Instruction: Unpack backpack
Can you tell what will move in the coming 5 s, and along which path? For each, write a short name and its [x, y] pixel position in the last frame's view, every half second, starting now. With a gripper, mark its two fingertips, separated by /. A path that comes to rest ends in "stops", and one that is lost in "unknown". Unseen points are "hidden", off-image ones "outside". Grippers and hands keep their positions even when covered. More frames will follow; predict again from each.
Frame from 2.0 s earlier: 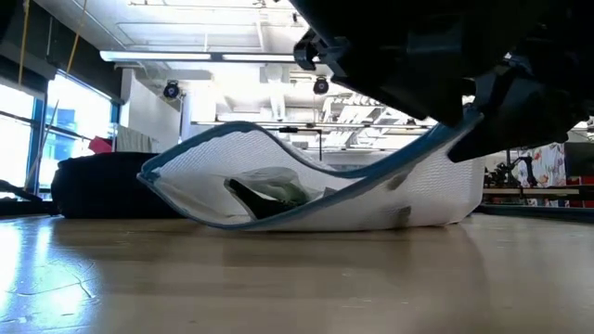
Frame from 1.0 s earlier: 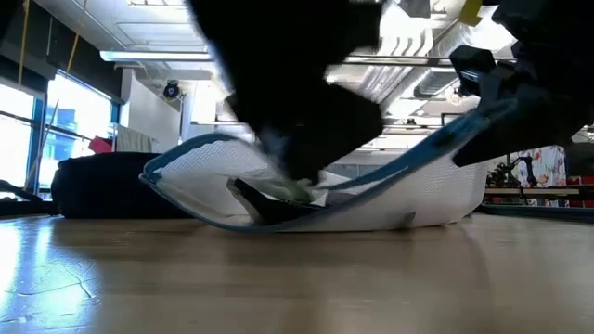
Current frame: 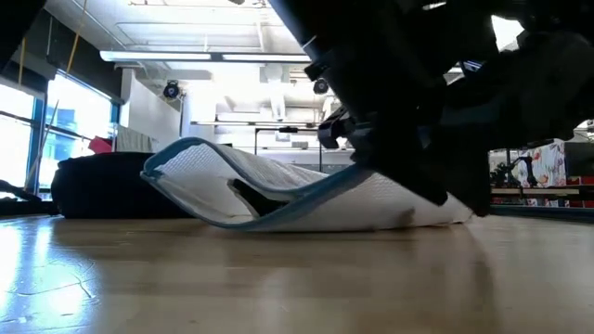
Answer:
white mesh pouch with blue zipper: [329, 188] [330, 187] [338, 186] [376, 198] [399, 195] [363, 192] [357, 195] [352, 174] [346, 164] [339, 162] [371, 141]
robot's left gripper: [451, 177]/[488, 182] [467, 154]/[487, 156] [314, 206]/[314, 206] [172, 189]/[172, 189] [123, 203]/[123, 203] [124, 112]/[124, 112] [219, 64]/[220, 64] [314, 6]/[315, 6] outside outside outside
robot's right gripper: [452, 152]/[452, 152] [452, 151]/[452, 151] [463, 158]/[463, 158] [530, 197]/[530, 197] [592, 182]/[592, 182] [484, 152]/[484, 152] [536, 110]/[502, 90] [579, 140]/[480, 108] [431, 206]/[411, 150] [381, 235]/[361, 191] [416, 170]/[414, 166]

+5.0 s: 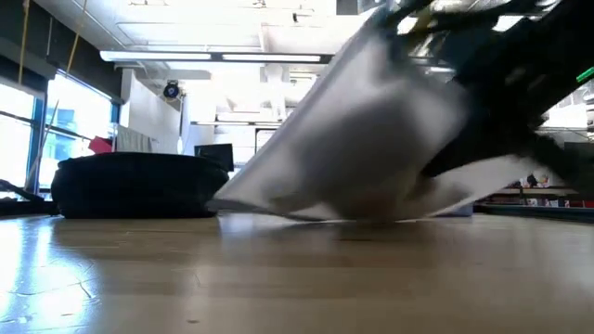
white mesh pouch with blue zipper: [371, 141] [469, 60] [502, 66] [534, 72] [494, 60] [404, 36] [314, 12] [241, 5] [187, 10] [173, 13] [142, 25]
dark Outdoor Products backpack: [140, 186] [140, 186] [141, 187] [142, 188] [144, 183] [146, 174] [148, 165] [148, 161] [148, 162] [148, 162] [115, 165]
robot's left gripper: outside [278, 18]/[288, 19] [222, 105]/[227, 107] [168, 162]/[173, 171] [208, 187]/[208, 187] outside outside outside outside outside outside
robot's right gripper: [416, 170]/[414, 166] outside outside outside outside outside outside outside outside outside outside

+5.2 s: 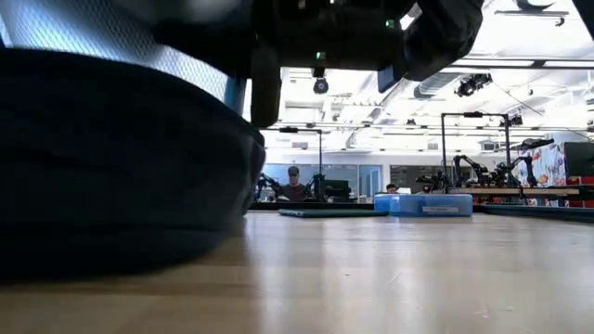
white mesh pouch with blue zipper: [125, 32] [130, 68] [153, 86] [174, 105] [190, 125] [221, 131] [252, 138] [283, 144] [266, 144] [249, 144] [273, 138]
dark Outdoor Products backpack: [93, 167] [119, 180] [147, 187] [180, 196] [202, 202] [212, 184] [222, 166] [232, 148] [232, 172] [232, 195] [274, 180]
robot's left gripper: outside [52, 32]/[6, 17] [139, 62]/[127, 74] [148, 138]/[138, 159] [145, 187]/[142, 191] [125, 117]/[125, 117] [88, 1]/[88, 1] outside [72, 3]/[72, 3] [61, 162]/[61, 163] [84, 156]/[84, 156]
robot's right gripper: [157, 28]/[158, 24] [172, 96]/[172, 91] [178, 114]/[177, 110] [186, 134]/[186, 134] [201, 165]/[201, 165] [232, 200]/[232, 200] [272, 219]/[272, 219] [314, 214]/[305, 204] [355, 201]/[323, 179] [325, 194]/[308, 178] [349, 139]/[329, 133]

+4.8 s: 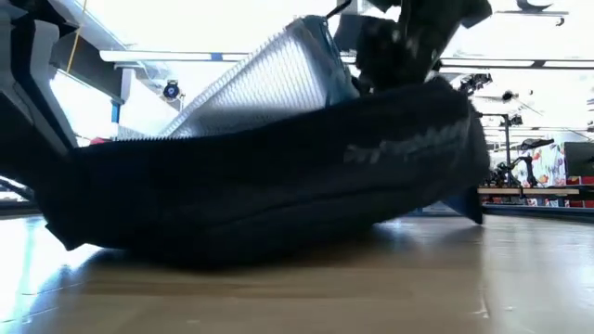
white mesh pouch with blue zipper: [269, 132] [279, 147] [281, 151] [255, 148] [255, 168] [256, 171] [275, 179] [271, 167] [267, 153] [280, 151] [294, 149]
dark Outdoor Products backpack: [265, 181] [288, 178] [296, 181] [277, 194] [292, 199] [290, 199] [276, 197] [275, 193] [281, 187] [307, 181] [333, 175]
robot's left gripper: [76, 160]/[76, 160] [83, 153]/[83, 153] [88, 140]/[88, 140] [182, 179]/[182, 179] [194, 186]/[194, 186] [185, 182]/[185, 182] [113, 155]/[113, 155] [99, 104]/[99, 104] [124, 103]/[124, 103] [124, 100]/[124, 100] [38, 80]/[38, 80]
robot's right gripper: [346, 169]/[328, 158] [363, 175]/[339, 169] [363, 205]/[357, 201] [312, 177]/[305, 172] [358, 150]/[311, 124] [299, 98]/[285, 105] [362, 251]/[361, 250] [401, 199]/[401, 199] [311, 47]/[311, 47] [178, 157]/[178, 157] [276, 253]/[276, 253]

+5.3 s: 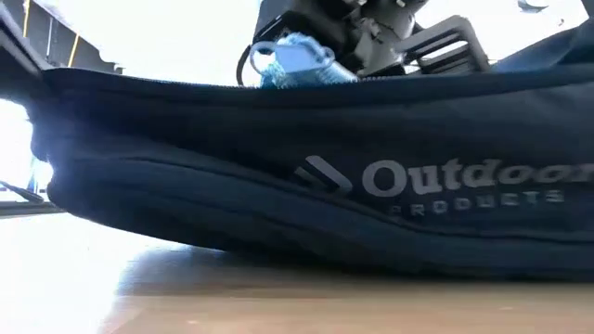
dark Outdoor Products backpack: [348, 172] [358, 165] [343, 158] [293, 151] [259, 152] [268, 149] [315, 140] [327, 133] [204, 125] [186, 125] [181, 132]
robot's left gripper: [57, 78]/[57, 78] [163, 4]/[163, 4] outside [125, 42]/[124, 42] [64, 44]/[29, 43] outside [252, 67]/[263, 76] [245, 112]/[253, 123] [179, 130]/[185, 139] [216, 100]/[226, 108] [228, 119]/[231, 122]
robot's right gripper: [322, 259]/[322, 259] [325, 261]/[325, 261] [268, 232]/[268, 232] [297, 139]/[297, 139] [426, 116]/[426, 116] [287, 119]/[287, 119] [324, 162]/[324, 162] outside [453, 226]/[453, 226] [394, 204]/[394, 204] [352, 185]/[352, 185]

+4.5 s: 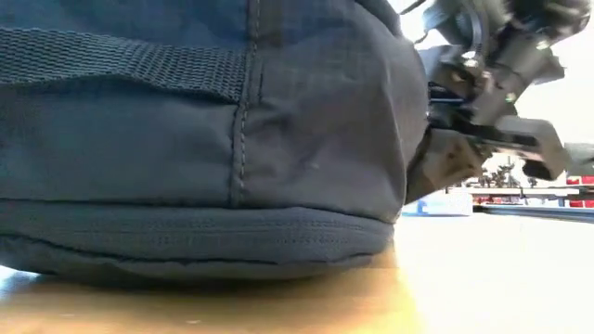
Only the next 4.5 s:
dark Outdoor Products backpack: [186, 125] [181, 132] [181, 132] [234, 156] [212, 160] [212, 160] [212, 160] [192, 168] [176, 174] [176, 174]
flat teal-edged tablet: hidden hidden hidden [332, 212] [332, 212] [354, 216] [375, 219] [388, 221] [389, 221] [405, 210]
robot's left gripper: [216, 100]/[226, 108] [228, 119]/[231, 122] [273, 167]/[273, 167] [260, 205]/[260, 205] [209, 179]/[209, 179] [286, 75]/[288, 73] [373, 113]/[374, 112] [404, 170]/[404, 170] [364, 222]/[364, 222] [360, 225]/[360, 225]
robot's right gripper: [394, 204]/[394, 204] [352, 185]/[352, 185] [356, 195]/[356, 195] [356, 192]/[356, 192] [364, 156]/[364, 156] [346, 211]/[346, 211] [374, 200]/[374, 200] [429, 194]/[429, 196] [422, 209]/[427, 229] [427, 196]/[429, 224]

